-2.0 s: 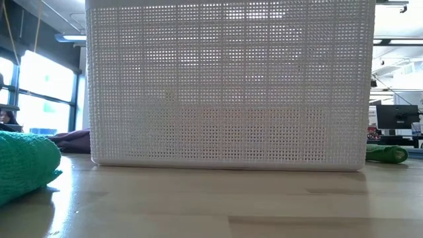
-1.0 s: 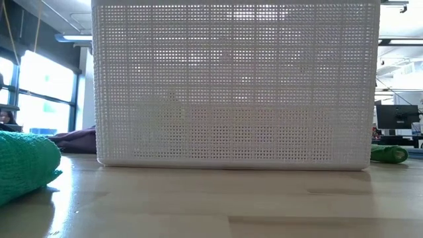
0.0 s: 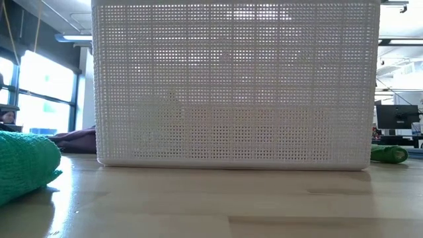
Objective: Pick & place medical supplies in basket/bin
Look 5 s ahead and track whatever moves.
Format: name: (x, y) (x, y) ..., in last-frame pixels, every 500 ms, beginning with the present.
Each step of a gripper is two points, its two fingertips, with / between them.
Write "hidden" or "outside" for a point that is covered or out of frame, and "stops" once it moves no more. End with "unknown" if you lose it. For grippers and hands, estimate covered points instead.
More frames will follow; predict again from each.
left gripper: outside outside outside outside outside (172, 70)/(189, 67) (186, 87)/(204, 84) (190, 99)/(209, 97) (195, 107)/(210, 106) (199, 105)/(208, 104) (203, 95)/(210, 94)
right gripper: (293, 71)/(305, 74) (305, 66)/(317, 69) outside outside outside outside outside outside outside outside outside

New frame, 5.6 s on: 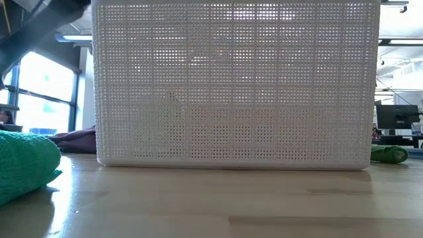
white medical supply packet: hidden hidden (221, 76) (222, 77) (223, 79) (235, 83) (250, 87) stops
left gripper: (208, 82)/(213, 81) (211, 69)/(215, 68) (213, 56)/(217, 55) (214, 55)/(219, 54) (215, 54)/(220, 54) (226, 58)/(231, 57) (240, 62)/(245, 61) (239, 61)/(243, 59) stops
right gripper: outside outside outside outside outside outside outside (301, 56)/(311, 66) (299, 56)/(309, 66) (289, 55)/(298, 66) (277, 53)/(286, 66)

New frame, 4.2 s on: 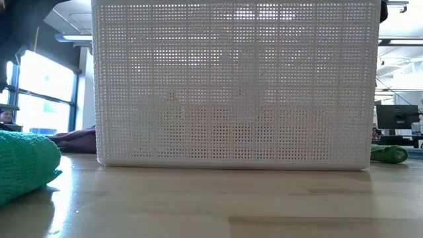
white medical supply packet: (250, 86) (250, 85) (250, 85) (250, 84) (249, 83) (247, 83) (247, 83) (243, 81) (252, 66) (260, 59) (256, 63)
left gripper: (238, 59)/(243, 58) (239, 58)/(243, 57) (238, 57)/(243, 56) (237, 56)/(242, 55) (236, 55)/(242, 53) (235, 53)/(243, 50) (215, 58)/(231, 53) (218, 69)/(234, 62) (220, 57)/(236, 51) (231, 58)/(245, 51) (237, 62)/(251, 56)
right gripper: (297, 56)/(307, 66) (284, 53)/(292, 66) (274, 53)/(283, 66) (266, 52)/(274, 65) (258, 52)/(265, 63) (250, 52)/(254, 59) (246, 52)/(249, 56) (246, 52)/(249, 56) (258, 45)/(261, 50) (273, 43)/(275, 48) (278, 45)/(280, 50)

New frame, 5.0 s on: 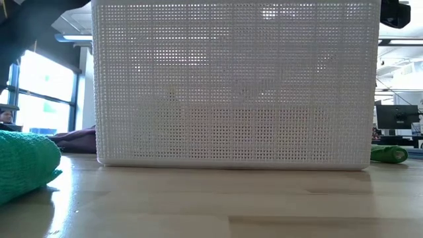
white medical supply packet: (256, 63) (249, 71) (247, 73) (247, 89) (246, 104) (246, 120) (246, 120) (246, 120) (246, 120) (249, 119) (267, 112)
left gripper: (237, 62)/(251, 56) (237, 62)/(251, 56) (237, 62)/(251, 56) (236, 63)/(252, 58) (235, 65)/(252, 60) (235, 66)/(252, 62) (230, 78)/(250, 74) (228, 93)/(250, 91) (236, 103)/(255, 102) (249, 105)/(262, 104) (263, 97)/(272, 96)
right gripper: (278, 45)/(280, 50) (275, 50)/(279, 56) (274, 50)/(280, 59) (278, 51)/(286, 62) (283, 52)/(292, 64) (288, 53)/(297, 66) (299, 58)/(311, 69) (305, 59)/(317, 70) stops

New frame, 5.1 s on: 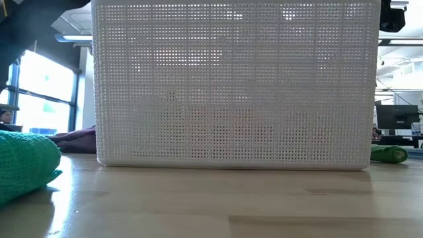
white medical supply packet: (271, 110) (257, 117) (251, 120) (249, 121) (249, 121) (249, 121) (249, 121) (249, 121) (251, 114) (252, 105) (242, 96)
left gripper: (266, 96)/(274, 94) (250, 93)/(262, 91) (243, 88)/(260, 86) (247, 87)/(266, 84) (253, 98)/(271, 95) (254, 106)/(269, 104) (253, 110)/(265, 108) (251, 113)/(260, 112) (247, 108)/(254, 107) (243, 101)/(248, 99) (225, 92)/(230, 92)

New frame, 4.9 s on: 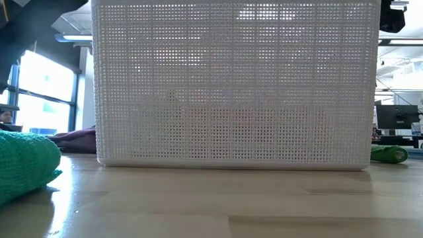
white medical supply packet: (243, 97) (234, 94) (233, 94) (232, 94) (232, 94) (231, 94) (230, 93) (214, 88) (213, 88) (211, 97) (211, 97)
left gripper: (226, 93)/(231, 92) (215, 90)/(222, 89) (215, 75)/(230, 74) (222, 81)/(238, 80) (230, 91)/(245, 90) (238, 100)/(252, 99) (237, 99)/(247, 98) (219, 94)/(227, 93) (219, 93)/(229, 92) (235, 81)/(251, 80) (213, 66)/(230, 65)

